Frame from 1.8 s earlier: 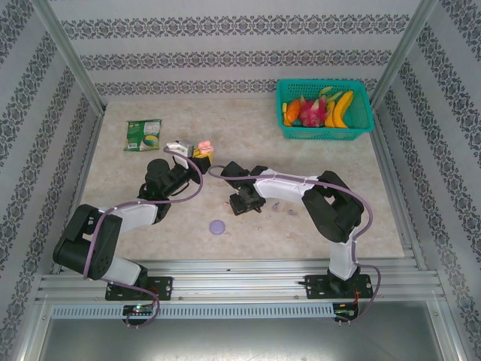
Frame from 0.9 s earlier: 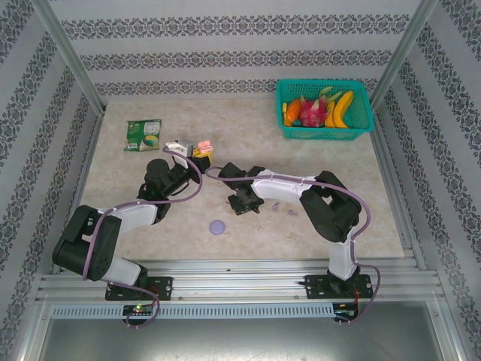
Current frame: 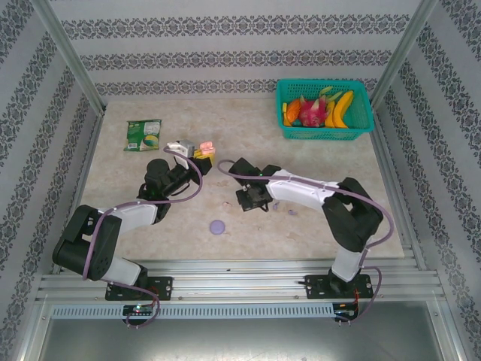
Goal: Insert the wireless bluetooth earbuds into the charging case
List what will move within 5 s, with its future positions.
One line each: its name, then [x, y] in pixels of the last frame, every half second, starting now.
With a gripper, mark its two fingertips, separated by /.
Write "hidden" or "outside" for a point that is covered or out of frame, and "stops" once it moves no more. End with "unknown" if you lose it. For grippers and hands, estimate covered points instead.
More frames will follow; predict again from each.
pink charging case: [207, 148] [224, 143] [235, 138] [242, 132] [244, 128] [244, 128] [244, 128] [244, 129] [245, 131] [243, 131] [226, 137]
pink earbud: hidden hidden hidden hidden hidden [247, 127] [245, 128] [244, 129] hidden [242, 133] [226, 139]
robot's left gripper: [209, 152]/[212, 154] [223, 148]/[226, 151] [243, 145]/[246, 149] [243, 133]/[246, 138] [245, 131]/[249, 135] [245, 131]/[249, 136] [246, 132]/[249, 137] [246, 133]/[249, 137] [246, 135]/[250, 139] [246, 134]/[249, 139] [227, 140]/[231, 144]
robot's right gripper: [249, 203]/[251, 202] [265, 165]/[268, 165] [263, 132]/[267, 132] [259, 126]/[262, 126] [258, 120]/[261, 121] [252, 124]/[254, 124] [250, 125]/[252, 125] [248, 127]/[250, 128] [245, 130]/[253, 131] [257, 119]/[270, 123] [258, 155]/[271, 159]

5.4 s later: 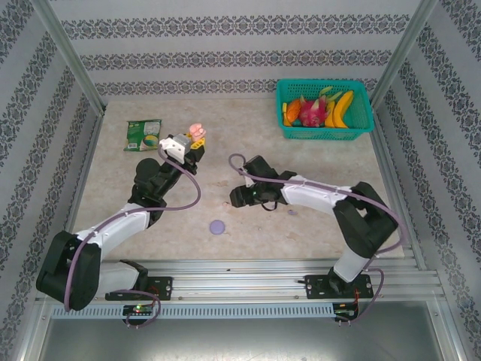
robot's right gripper: [235, 199]/[248, 197] [227, 207]/[238, 200] [225, 205]/[236, 199] [228, 203]/[235, 199] [228, 202]/[236, 199] [227, 202]/[235, 200] [228, 202]/[236, 200] [228, 201]/[236, 200] [230, 201]/[236, 200] [227, 205]/[235, 200] [224, 199]/[237, 198]

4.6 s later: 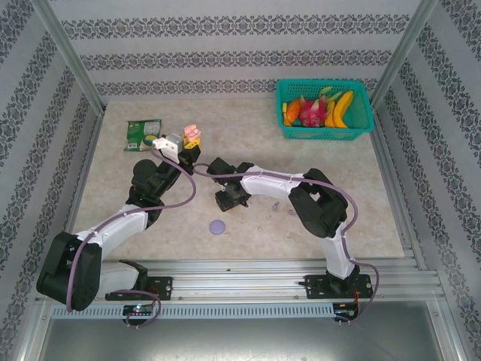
robot's right gripper: [225, 205]/[236, 200] [225, 199]/[238, 199] [227, 203]/[238, 204] [227, 202]/[237, 203] [230, 202]/[237, 203] [231, 202]/[236, 202] [232, 201]/[237, 201] [234, 199]/[239, 198] [243, 210]/[247, 207] [247, 215]/[253, 211] [243, 210]/[256, 205]

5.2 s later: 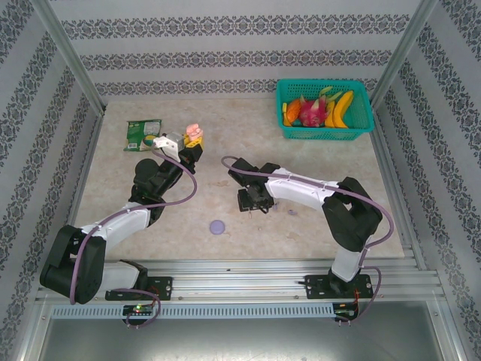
pink charging case: [194, 132] [195, 131] [195, 130] [195, 130] [195, 131] [196, 131] [196, 132] [198, 133] [208, 140] [222, 144] [236, 142]
pink earbud: [193, 133] [194, 132] [195, 132] [195, 132] [195, 132] [195, 133] [195, 133] [197, 134] [207, 141] [222, 145] [234, 144]
robot's left gripper: [196, 135]/[200, 138] [197, 134]/[201, 136] [197, 134]/[201, 136] [197, 134]/[201, 136] [197, 134]/[202, 136] [197, 134]/[202, 137] [198, 135]/[202, 137] [199, 135]/[203, 137] [208, 143]/[212, 146] [225, 150]/[228, 153] [239, 146]/[241, 150]
robot's right gripper: [246, 206]/[260, 205] [246, 210]/[259, 209] [243, 211]/[254, 210] [244, 212]/[253, 211] [243, 213]/[252, 212] [244, 213]/[251, 212] [246, 212]/[250, 212] [248, 205]/[252, 205] [255, 183]/[259, 183] [254, 149]/[259, 149] [244, 133]/[249, 133]

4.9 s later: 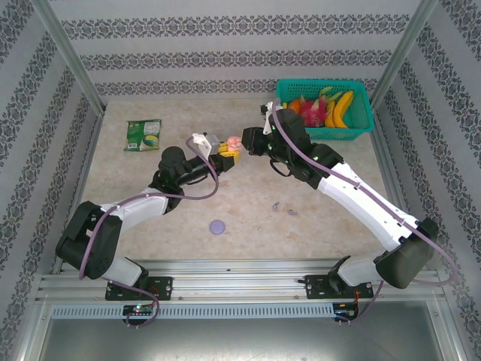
pink charging case: [234, 143] [241, 138] [242, 140] [242, 141] [242, 141] [242, 141] [242, 142] [243, 142] [244, 142] [247, 143] [251, 144]
robot's left gripper: [236, 148]/[239, 152] [244, 142]/[247, 147] [245, 142]/[248, 146] [246, 141]/[248, 146] [245, 142]/[248, 147] [245, 143]/[248, 147] [245, 143]/[248, 148] [245, 143]/[248, 148] [245, 142]/[248, 146] [246, 143]/[249, 148] [252, 149]/[254, 154]
robot's right gripper: [245, 135]/[250, 135] [243, 129]/[248, 129] [241, 130]/[246, 129] [241, 132]/[246, 132] [240, 134]/[244, 134] [240, 135]/[244, 135] [241, 136]/[245, 136] [239, 135]/[247, 135] [245, 126]/[258, 127] [246, 118]/[256, 121] [249, 135]/[256, 137]

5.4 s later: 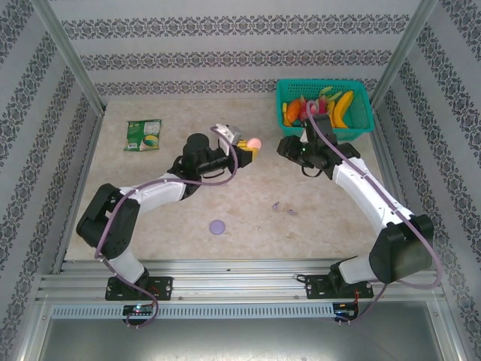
pink charging case: [254, 144] [261, 149] hidden [249, 165] stops
robot's left gripper: [253, 147]/[256, 150] [258, 158]/[262, 158] [249, 168]/[253, 167] [242, 167]/[254, 165] [211, 143]/[233, 138] [166, 154]/[188, 143] [146, 173]/[162, 154] [144, 177]/[155, 155] [147, 178]/[155, 155] stops
robot's right gripper: [280, 148]/[290, 153] [281, 170]/[291, 175] [275, 172]/[286, 177] [270, 177]/[283, 182] [256, 195]/[274, 197] [220, 216]/[244, 219] [212, 218]/[233, 224] [207, 221]/[228, 227] [209, 224]/[227, 229] [211, 225]/[223, 228] [227, 211]/[239, 212]

